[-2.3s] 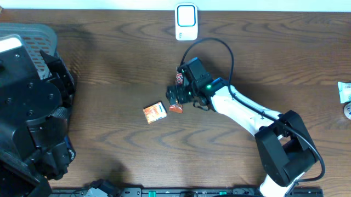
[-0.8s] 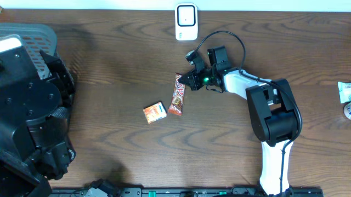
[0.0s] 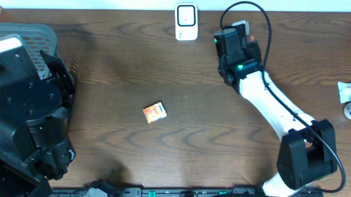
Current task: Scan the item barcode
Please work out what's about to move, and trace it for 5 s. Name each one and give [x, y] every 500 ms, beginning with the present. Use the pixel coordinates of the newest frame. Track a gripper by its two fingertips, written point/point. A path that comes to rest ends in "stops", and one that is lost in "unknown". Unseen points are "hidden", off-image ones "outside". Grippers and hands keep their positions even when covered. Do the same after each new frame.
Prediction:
red-orange wrapped snack bar: [250, 54] [227, 71] [209, 84] [190, 98] [183, 104] [183, 104] hidden hidden hidden hidden [200, 114]
right gripper: [248, 45]/[253, 47] [223, 59]/[227, 62] [201, 73]/[205, 75] [179, 86]/[183, 88] [174, 89]/[180, 93] [178, 91]/[185, 97] [181, 96]/[189, 101] [187, 99]/[194, 103] [192, 101]/[200, 106] [187, 112]/[198, 109] [182, 115]/[196, 108]

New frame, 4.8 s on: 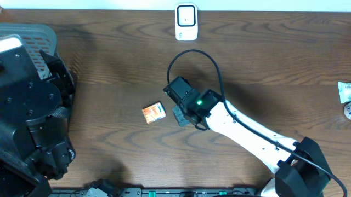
right gripper: [182, 119]/[196, 111] [182, 114]/[196, 107] [182, 113]/[195, 107] [181, 106]/[194, 101] [180, 110]/[193, 104] [180, 107]/[193, 102] [184, 114]/[195, 108] [181, 109]/[194, 104] [181, 113]/[194, 108] [187, 113]/[199, 110] [197, 117]/[208, 116]

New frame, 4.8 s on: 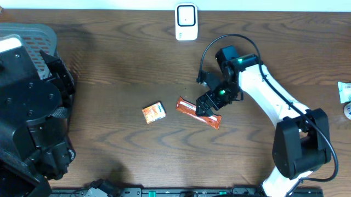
red-orange wrapped snack bar: [199, 113] [199, 113] [194, 119] [201, 112] [212, 89] [209, 62] [206, 34] [200, 10] [196, 22] [197, 22] [205, 18]
right gripper: [198, 114]/[210, 115] [195, 120]/[205, 117] [195, 124]/[199, 120] [202, 116]/[206, 112] [209, 95]/[214, 91] [208, 66]/[213, 63] [207, 37]/[211, 34] [202, 12]/[207, 9] [198, 25]/[202, 23] [198, 25]/[202, 23] [204, 19]/[209, 17]

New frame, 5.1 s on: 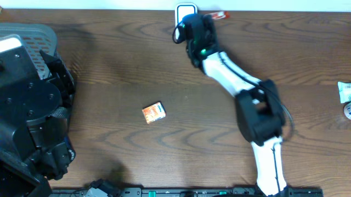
red-orange wrapped snack bar: [207, 18] hidden hidden [329, 86] [331, 89] stops
small orange and white packet: [154, 112] [154, 112] [154, 112] [154, 112] [154, 112] [154, 112] [154, 113] [154, 113] [154, 113] [156, 113] [166, 113]
right gripper: [205, 18]/[210, 16] outside outside [319, 88]/[335, 90] [228, 88]/[244, 88] [169, 94]/[185, 91] [158, 106]/[175, 101] [146, 118]/[165, 110] [147, 120]/[163, 112] [150, 119]/[163, 112] [158, 117]/[175, 110]

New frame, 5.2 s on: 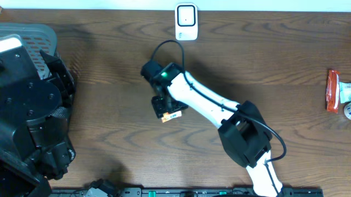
small orange and white packet: [171, 113] [185, 112] [197, 100] [198, 81] [194, 52] [190, 24] [186, 1] [182, 5] [181, 8] [207, 25] [250, 52]
right gripper: [161, 115]/[180, 109] [175, 114]/[195, 109] [187, 100]/[207, 98] [189, 79]/[208, 78] [186, 52]/[204, 51] [183, 25]/[199, 23] [180, 4]/[194, 1] [177, 7]/[189, 2] [176, 9]/[188, 3] [202, 19]/[216, 16] [244, 37]/[261, 37]

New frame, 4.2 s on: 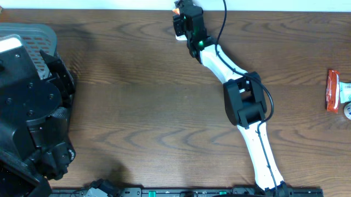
small orange and white packet: [182, 9] [224, 36] [267, 63] [310, 90] stops
right gripper: [176, 9]/[189, 4] [219, 26]/[234, 25] [261, 44]/[279, 46] [304, 62]/[325, 67] outside outside outside outside [268, 107]/[310, 104] [259, 107]/[294, 106] [255, 112]/[288, 109]

